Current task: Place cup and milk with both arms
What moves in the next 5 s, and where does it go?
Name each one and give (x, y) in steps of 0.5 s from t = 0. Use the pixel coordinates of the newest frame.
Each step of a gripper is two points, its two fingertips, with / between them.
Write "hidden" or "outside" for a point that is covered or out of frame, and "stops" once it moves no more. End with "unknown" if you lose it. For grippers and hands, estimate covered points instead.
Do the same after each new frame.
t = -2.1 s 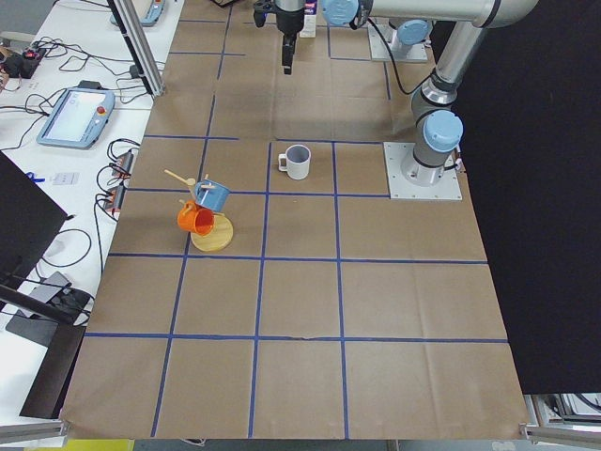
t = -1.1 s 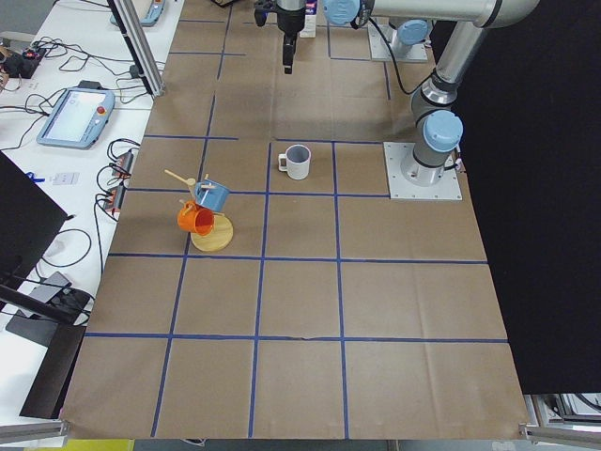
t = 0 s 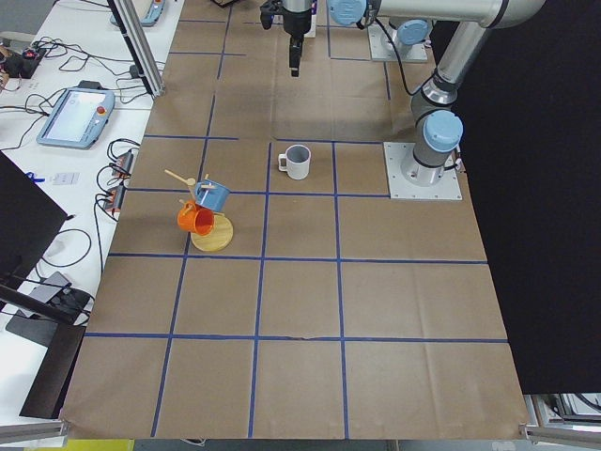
white mug: (296, 162) (296, 162) (296, 162) (296, 162) (296, 162) (296, 162) (295, 161) (294, 161) (278, 146) (257, 126) (241, 106)
robot's left gripper: (296, 77)/(299, 59) (301, 95)/(304, 77) (300, 140)/(305, 120) (294, 163)/(299, 144) (291, 171)/(296, 151) (293, 172)/(297, 154) (294, 172)/(297, 160) (295, 167)/(295, 166) (282, 160)/(283, 160) (257, 131)/(257, 130) (240, 109)/(240, 108)

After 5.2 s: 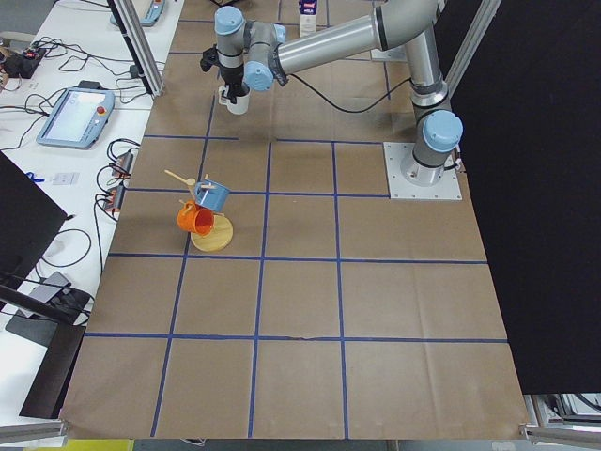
white mug: (236, 99) (234, 92) stops
robot's left gripper: (235, 103)/(235, 102) (224, 88)/(225, 87) (228, 87)/(228, 86) (229, 87)/(230, 86) (230, 91)/(231, 90) (230, 93)/(232, 91) (228, 91)/(236, 81) (238, 71)/(250, 56) (272, 58)/(281, 41) (300, 68)/(305, 50) (303, 75)/(307, 56)

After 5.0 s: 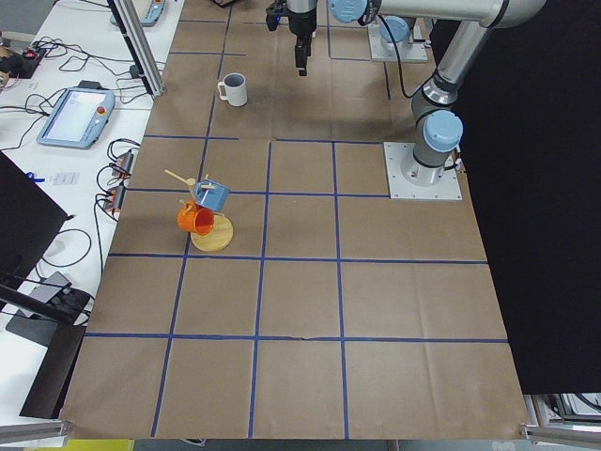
blue and white milk carton: (308, 17) hidden hidden hidden hidden (240, 12) (236, 30) (233, 48) (232, 58) stops
robot's left gripper: (303, 75)/(307, 57) (303, 74)/(307, 55) (304, 77)/(308, 58) (305, 85)/(308, 67) (306, 83)/(309, 66) (308, 80)/(311, 63) (312, 78)/(315, 61) stops
robot's right gripper: outside outside outside outside outside outside (219, 37)/(220, 30) (225, 50)/(226, 43) (229, 52)/(230, 45) (226, 50)/(229, 36) (230, 24)/(232, 9)

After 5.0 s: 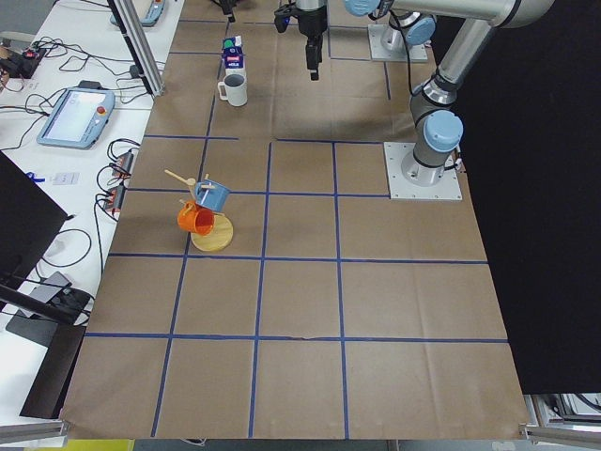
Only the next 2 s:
robot's right gripper: (231, 21)/(233, 6) outside outside outside outside

